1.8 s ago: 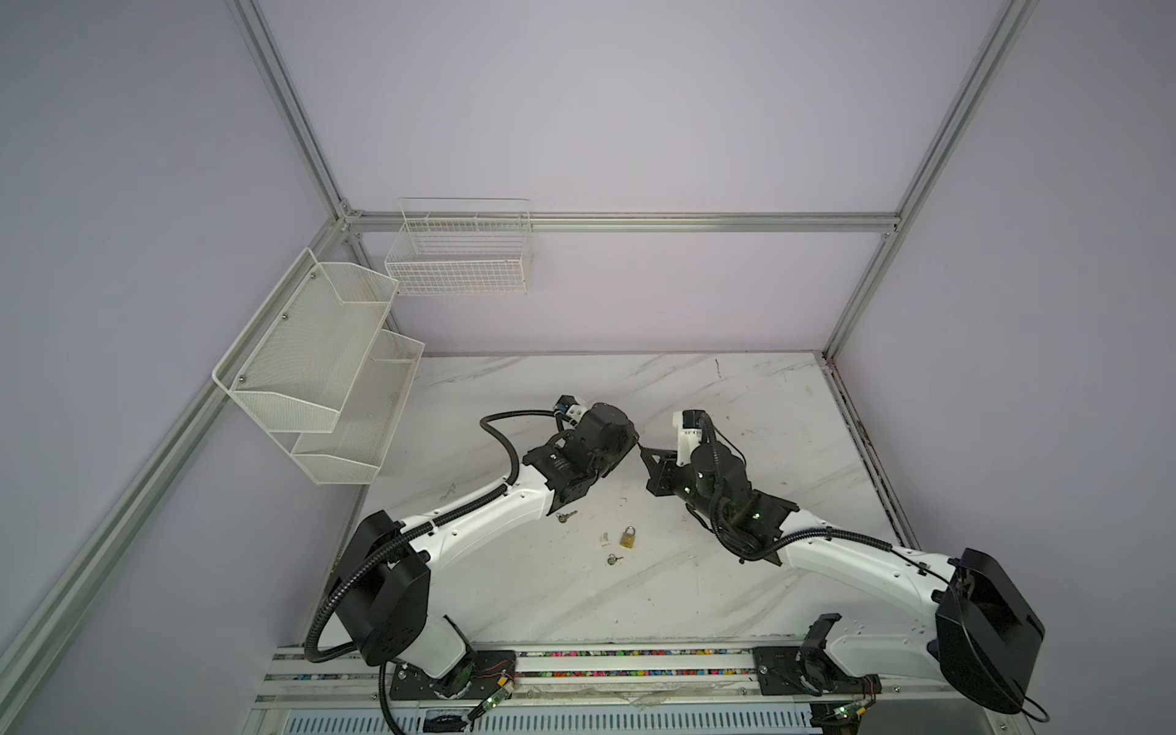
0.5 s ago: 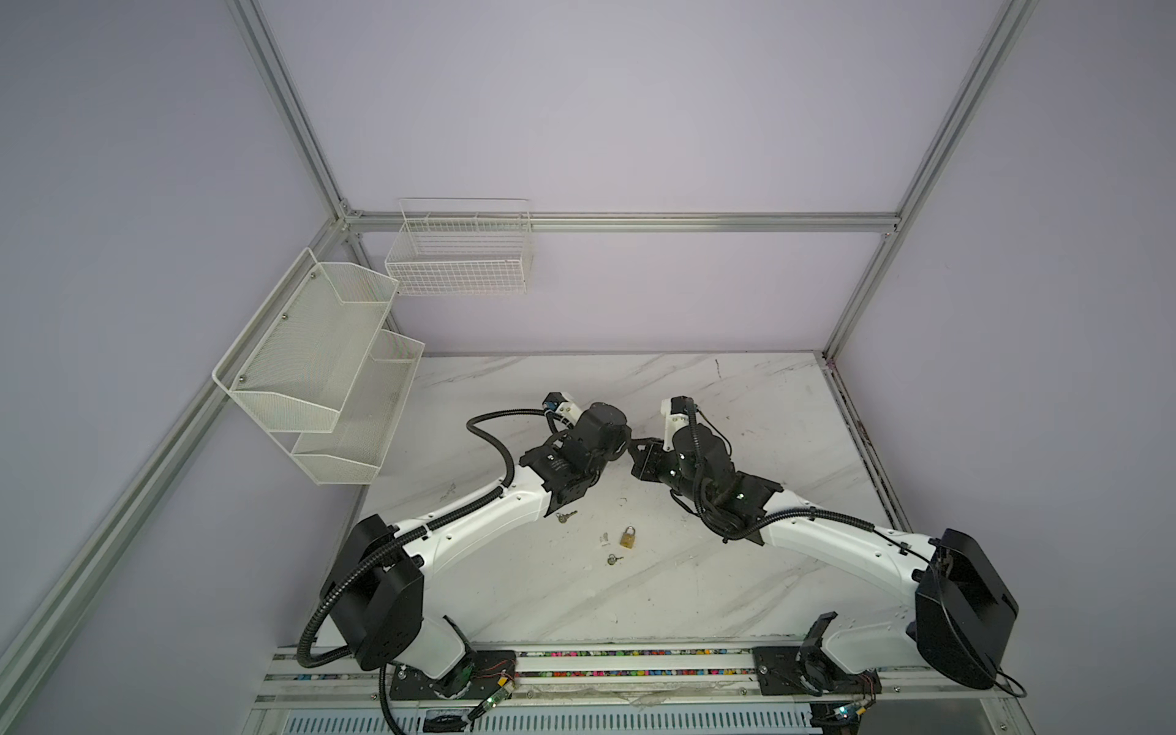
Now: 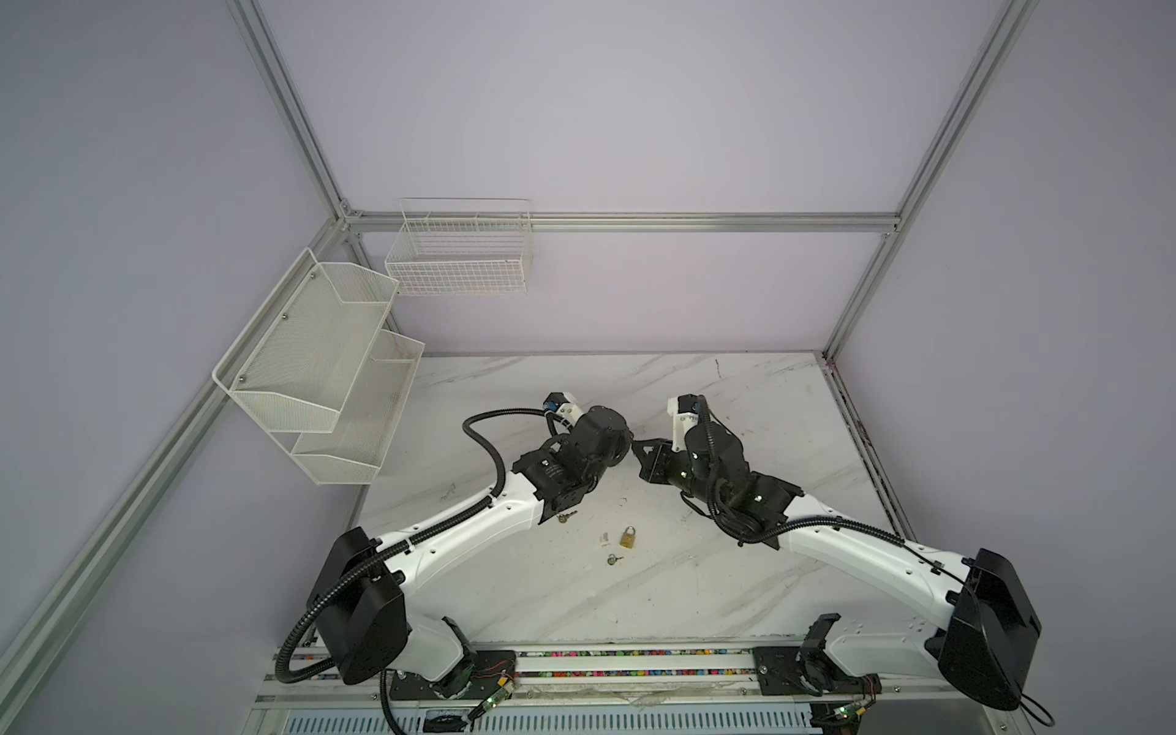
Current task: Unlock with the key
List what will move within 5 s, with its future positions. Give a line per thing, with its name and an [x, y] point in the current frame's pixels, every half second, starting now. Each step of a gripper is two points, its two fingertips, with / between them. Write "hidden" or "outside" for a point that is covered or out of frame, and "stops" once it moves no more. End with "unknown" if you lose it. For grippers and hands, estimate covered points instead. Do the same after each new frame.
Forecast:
robot's right gripper: [634, 444]/[636, 444] [628, 445]/[631, 446] [620, 448]/[622, 448] [617, 454]/[619, 455] [627, 443]/[629, 443] [620, 446]/[622, 446] [622, 441]/[623, 441] [619, 443]/[621, 442] [620, 441]/[623, 440] [623, 439]/[625, 438] [609, 441]/[611, 440]

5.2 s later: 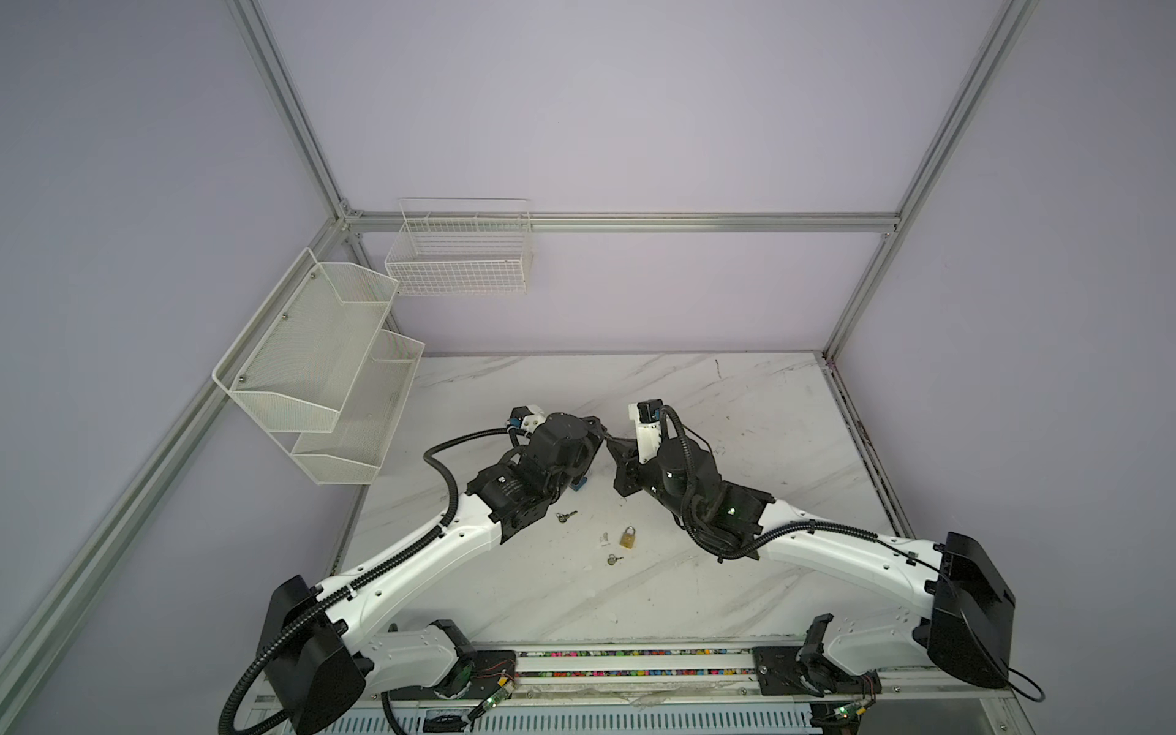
black padlock: hidden hidden hidden hidden [592, 441] [584, 439] [595, 443] [611, 450] [617, 454] [623, 457] [617, 447]
robot's left gripper: [593, 434]/[598, 423] [591, 435]/[596, 424] [591, 427]/[596, 415] [592, 417]/[596, 406] [588, 430]/[594, 420] [569, 436]/[580, 431] [595, 446]/[607, 451] [606, 447]/[616, 457] [611, 447]/[621, 458] [613, 447]/[622, 458] [605, 440]/[616, 449]
robot's right gripper: [605, 444]/[607, 443] [597, 441]/[599, 440] [599, 431]/[600, 431] [601, 422]/[602, 423] [602, 435]/[616, 434] [627, 436]/[661, 432] [633, 434]/[672, 429] [614, 431]/[656, 425] [613, 431]/[658, 422] [622, 436]/[665, 427] [643, 429]/[689, 422]

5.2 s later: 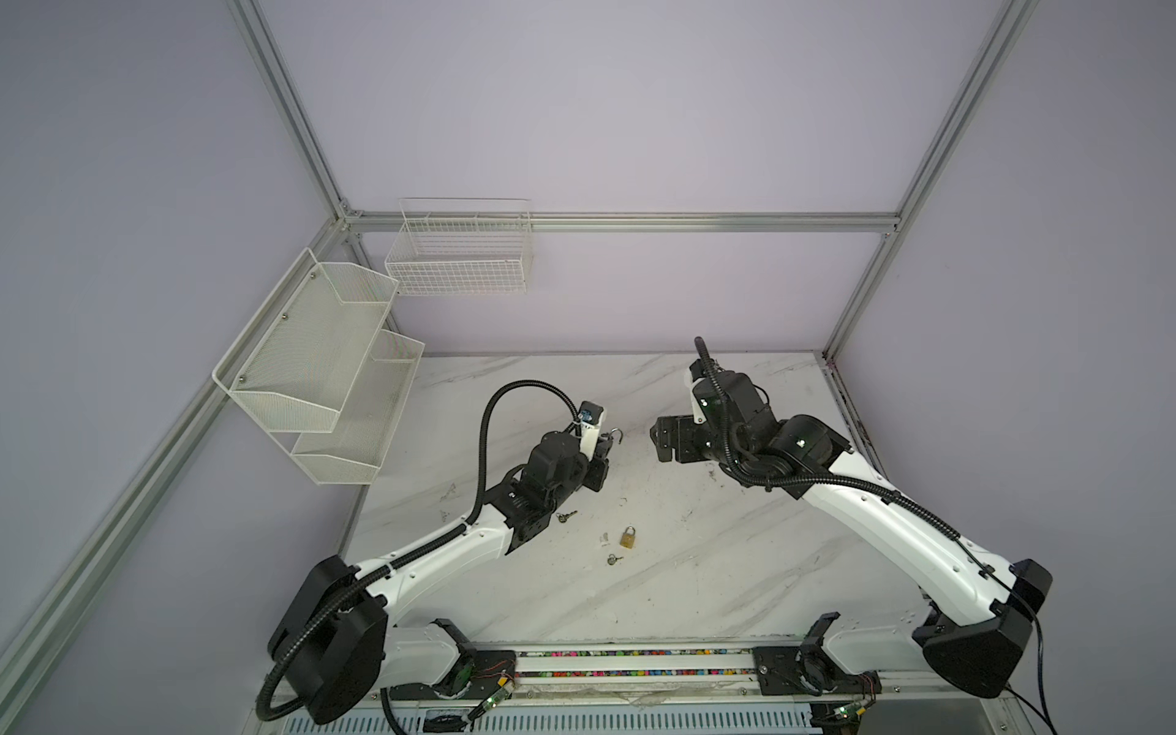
robot's left gripper: [596, 437]/[608, 442] [602, 434]/[613, 433] [597, 448]/[608, 445] [599, 447]/[611, 443] [592, 423]/[611, 414] [558, 448]/[579, 441] [553, 467]/[574, 460] [550, 469]/[572, 462] [549, 469]/[570, 462] [547, 469]/[569, 462] [539, 473]/[561, 465]
robot's right gripper: [651, 432]/[698, 428] [660, 450]/[706, 450] [661, 456]/[706, 457] [659, 458]/[703, 458] [652, 470]/[693, 468] [613, 539]/[648, 536] [608, 557]/[628, 556] [602, 555]/[616, 554] stops

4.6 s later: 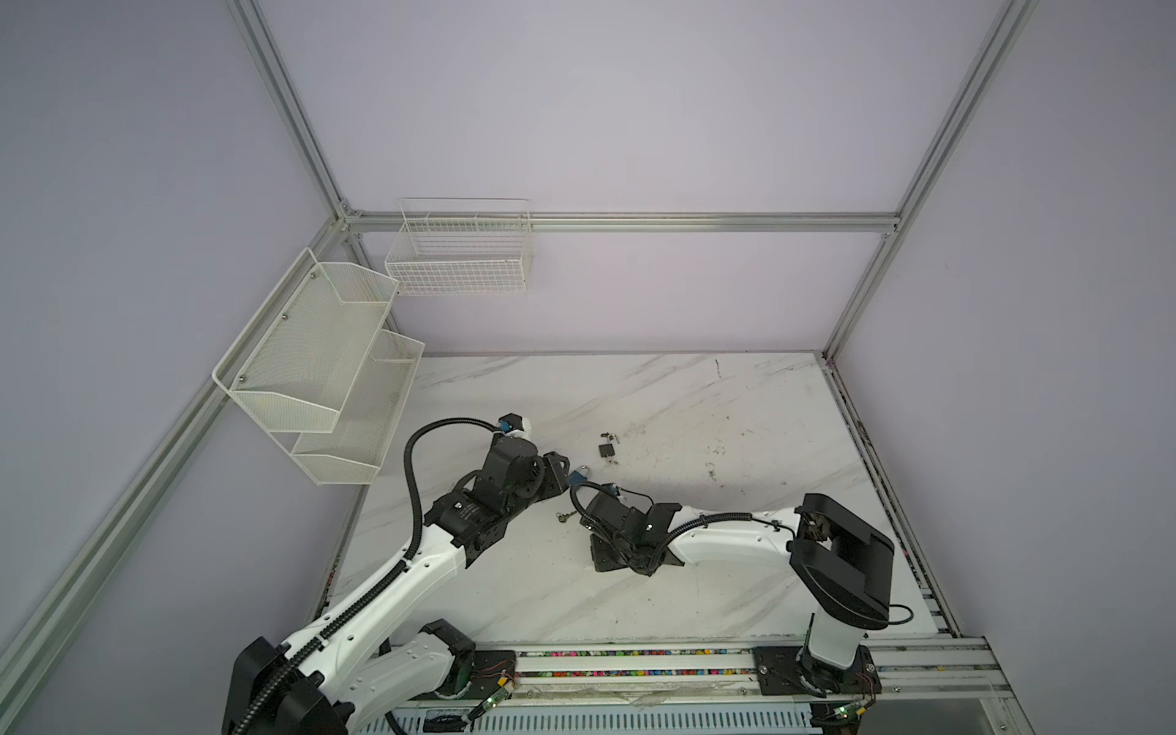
robot's left gripper: [545, 469]/[567, 461] [539, 474]/[561, 465] [538, 476]/[560, 467] [538, 477]/[560, 468] [539, 470]/[560, 459] [560, 457]/[573, 442] [561, 452]/[573, 440] [583, 440]/[599, 450] [614, 447]/[624, 460] [618, 446]/[623, 452] [619, 447]/[623, 450]
robot's right gripper: [596, 555]/[611, 552] [599, 558]/[612, 553] [604, 557]/[612, 554] [607, 556]/[609, 555] [600, 526]/[601, 526] [620, 466]/[622, 466] [620, 448]/[622, 448] [621, 419]/[622, 419] [616, 428]/[618, 428] stops

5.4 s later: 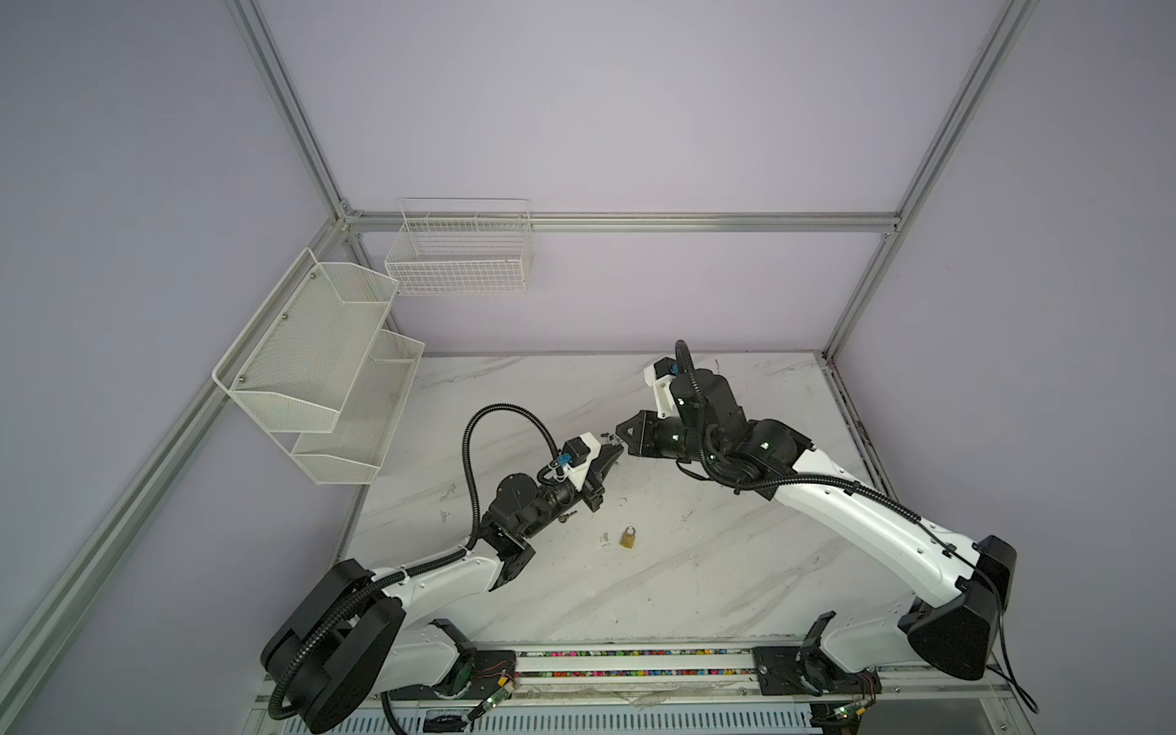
small silver key: [619, 443] [619, 439] [623, 441] [621, 454] [627, 456] [631, 454] [636, 452] [643, 430] [627, 419] [621, 412] [624, 406]
robot's left gripper: [621, 447]/[622, 448] [622, 448]/[623, 449] [627, 455]/[628, 456] [630, 468]/[630, 469] [635, 466]/[636, 466] [636, 464]/[637, 464] [635, 458]/[638, 462] [606, 425]/[616, 428] [606, 412]/[611, 408] [614, 411]/[617, 408] [616, 407]/[617, 407]
robot's right gripper: [617, 431]/[618, 431] [619, 428]/[621, 428] [623, 432]/[641, 429] [622, 453]/[635, 445] [627, 456]/[633, 451] [631, 455]/[633, 453] [635, 448]/[637, 447] [645, 424]/[646, 424] [627, 413]/[628, 414] [618, 409]/[620, 410] [620, 404]/[621, 405]

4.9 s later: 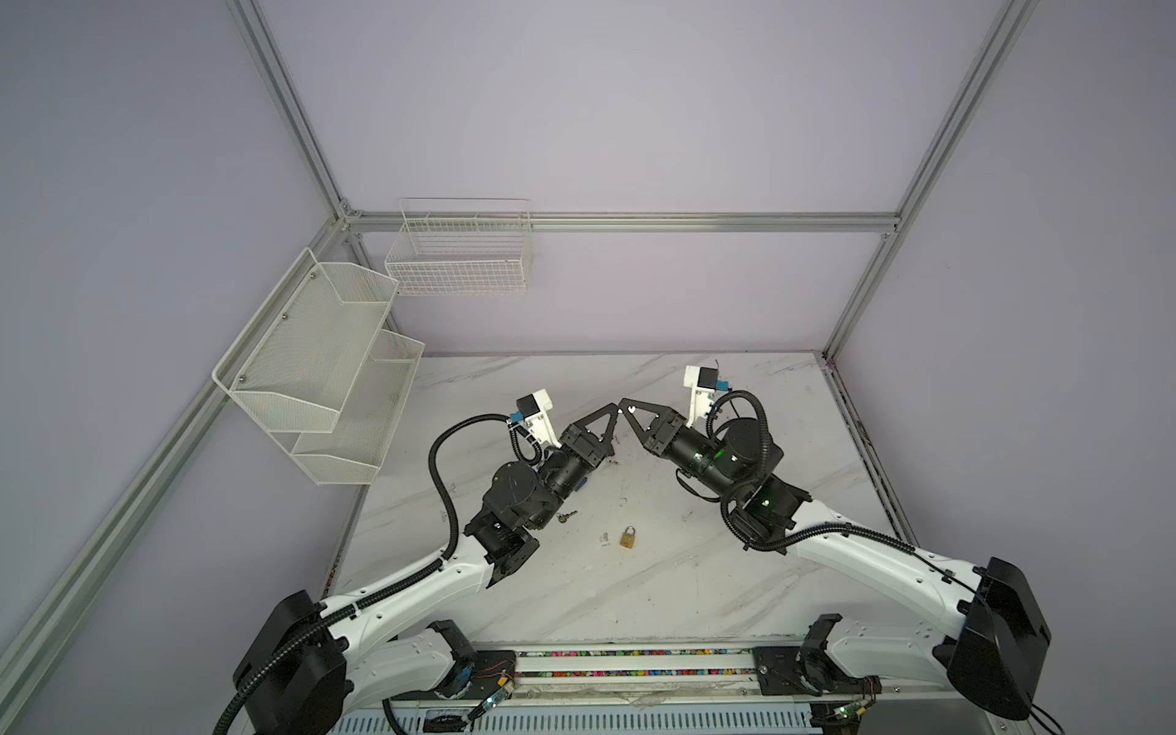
small silver key: [625, 406] [623, 407] hidden [639, 439] [641, 446] [641, 445] [641, 445] [641, 443] [654, 440] [678, 476] hidden
robot's left gripper: [616, 407]/[616, 407] [617, 407]/[617, 407] [610, 417]/[611, 417] [630, 428]/[631, 428] [636, 436]/[637, 436] [640, 437]/[640, 438] [640, 436]/[641, 436] [639, 434]/[640, 434] [624, 415]/[636, 424] [613, 485]/[636, 489] [610, 546]/[636, 553]
robot's right gripper: [620, 404]/[621, 405] [621, 404]/[621, 405] [645, 397]/[657, 403] [645, 435]/[654, 428] [641, 459]/[644, 453] [642, 455]/[643, 450] [642, 454]/[642, 451] [642, 453]/[642, 452] [655, 447]/[656, 446] [683, 484]/[684, 484] [689, 499]/[691, 500]

